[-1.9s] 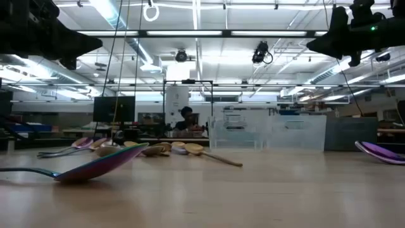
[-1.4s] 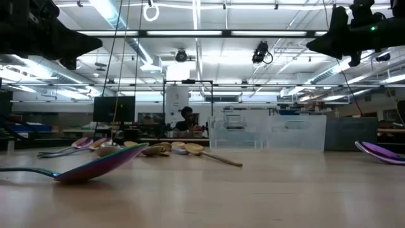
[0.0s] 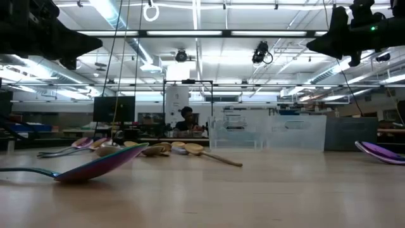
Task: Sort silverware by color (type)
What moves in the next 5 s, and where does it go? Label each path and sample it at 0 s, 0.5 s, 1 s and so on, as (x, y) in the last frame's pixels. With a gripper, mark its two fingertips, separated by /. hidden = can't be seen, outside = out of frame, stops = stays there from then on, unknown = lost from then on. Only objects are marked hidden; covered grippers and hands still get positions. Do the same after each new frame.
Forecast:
robot's left gripper: (102, 44)/(101, 43) (102, 43)/(102, 42) (102, 35)/(102, 34) (90, 4)/(88, 2) (103, 13)/(102, 11) (122, 36)/(121, 30) (129, 17)/(127, 13) (132, 22)/(131, 18) (134, 25)/(134, 22) stops
robot's right gripper: (307, 46)/(309, 48) (307, 46)/(309, 48) (307, 46)/(309, 48) (308, 37)/(309, 40) (310, 14)/(309, 18) (273, 36)/(274, 39) (253, 62)/(254, 64) (290, 101)/(290, 103) (357, 122)/(361, 123) (398, 134)/(403, 134) outside

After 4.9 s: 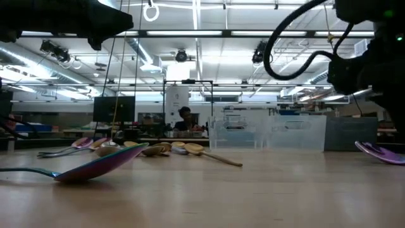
iridescent purple spoon: (387, 155) (385, 157) (382, 158) (377, 156) (371, 151) (350, 139) (318, 122) (286, 113) (270, 107) (257, 101) (244, 94)
robot's left gripper: (133, 25)/(133, 18) (133, 29)/(133, 23) (131, 35)/(128, 28) (129, 36)/(126, 30) (129, 37)/(126, 30) (124, 60)/(121, 52) (116, 56)/(112, 47) (114, 55)/(108, 45) (122, 55)/(119, 49) (130, 49)/(130, 47) (132, 61)/(133, 60)
robot's right gripper: outside outside outside outside (396, 156)/(396, 156) (347, 152)/(348, 152) (292, 121)/(292, 121) (261, 108)/(262, 108) (237, 99)/(237, 99) (225, 82)/(225, 82) (236, 90)/(236, 90)

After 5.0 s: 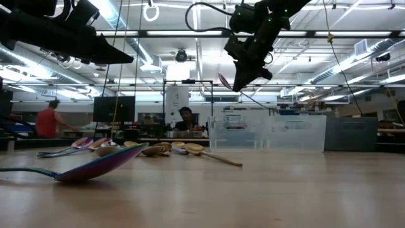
iridescent purple spoon: (244, 94) (262, 104) (279, 113) (290, 127) (296, 143) (297, 146) stops
robot's left gripper: (132, 61)/(133, 60) (132, 61)/(133, 61) (132, 61)/(133, 61) (132, 61)/(133, 60) (131, 68)/(131, 66) (122, 79)/(122, 75) (119, 88)/(119, 83) (109, 110)/(106, 107) (94, 123)/(83, 126) (90, 128)/(78, 128) (95, 136)/(82, 138)
robot's right gripper: (236, 90)/(236, 90) (270, 100)/(270, 100) (279, 113)/(280, 113) (283, 124)/(286, 124) (274, 116)/(280, 116) (241, 83)/(245, 85) (231, 80)/(233, 82) (231, 72)/(231, 75) (244, 89)/(243, 90) stops

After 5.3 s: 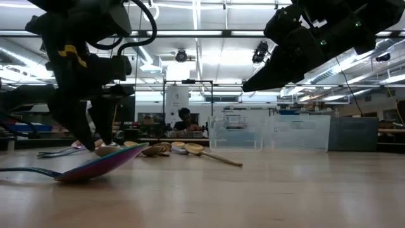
silver spoon with lavender handle: (97, 151) (97, 151) (98, 151) (97, 150) (109, 144) (135, 129) (169, 111) (194, 97) (211, 87) (218, 79) (225, 72)
iridescent pink-gold spoon: (75, 149) (75, 149) (68, 150) (65, 150) stops
robot's left gripper: (109, 143)/(93, 149) (114, 148)/(96, 151) (98, 159)/(85, 161) (88, 159)/(82, 160) (107, 146)/(102, 147) (142, 128)/(140, 128) (173, 112)/(173, 111) (194, 101)/(195, 100) (212, 85)/(213, 84) (216, 75)/(217, 74) (225, 73)/(227, 71)
robot's right gripper: (245, 88)/(244, 90) (243, 85)/(242, 87) (244, 86)/(243, 88) (246, 87)/(246, 89) (248, 79)/(249, 81) (246, 74)/(247, 76) (245, 74)/(245, 75) (252, 84)/(254, 85) (265, 77)/(266, 79) (269, 85)/(271, 87) (274, 86)/(277, 88)

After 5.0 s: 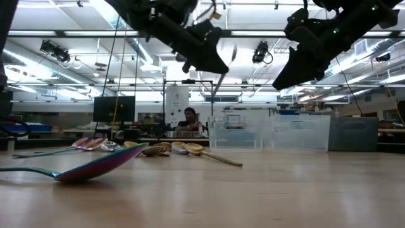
silver spoon with lavender handle: (225, 72) (228, 103) (228, 127) (227, 145) stops
robot's left gripper: (225, 73)/(227, 71) (229, 104)/(231, 103) (227, 117)/(230, 115) (223, 119)/(230, 115) (216, 97)/(221, 94) (197, 101)/(196, 101) (178, 120)/(173, 124) (154, 123)/(149, 127) (111, 124)/(112, 127) (89, 130)/(91, 135) (79, 136)/(85, 138)
robot's right gripper: (274, 86)/(277, 88) (279, 90)/(282, 92) (279, 90)/(282, 92) (279, 90)/(282, 92) (283, 93)/(286, 95) (282, 91)/(285, 93) (281, 89)/(283, 91) (279, 87)/(281, 89) (274, 82)/(276, 83) (266, 78)/(267, 78) (264, 77)/(265, 78)

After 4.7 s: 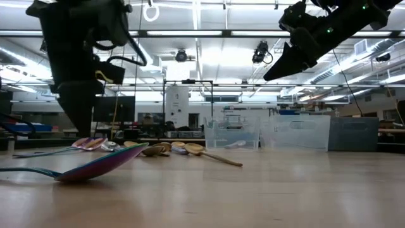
iridescent pink-gold spoon: (65, 150) (65, 150) (64, 150) (64, 149) (73, 145) (109, 114) (142, 94) (167, 78) (194, 53) (208, 31) (222, 34)
iridescent pink spoon: (67, 148) (67, 148) (66, 148) (62, 147) (58, 146) stops
silver spoon with lavender handle: (116, 149) (116, 149) (116, 149) (119, 150) (129, 152) stops
robot's left gripper: (83, 132)/(86, 136) (76, 141)/(84, 143) (69, 150)/(76, 152) (69, 155)/(71, 156) (80, 147)/(81, 147) (122, 112)/(123, 112) (149, 92)/(149, 92) (172, 75)/(172, 76) (199, 49)/(200, 49) (214, 22)/(215, 21) (224, 23)/(225, 23)
robot's right gripper: (265, 78)/(266, 79) (263, 75)/(264, 77) (262, 74)/(264, 76) (262, 73)/(263, 75) (263, 73)/(264, 75) (263, 85)/(264, 87) (271, 89)/(272, 92) (269, 88)/(270, 91) (257, 72)/(258, 74) (246, 52)/(247, 56) (229, 53)/(231, 55)

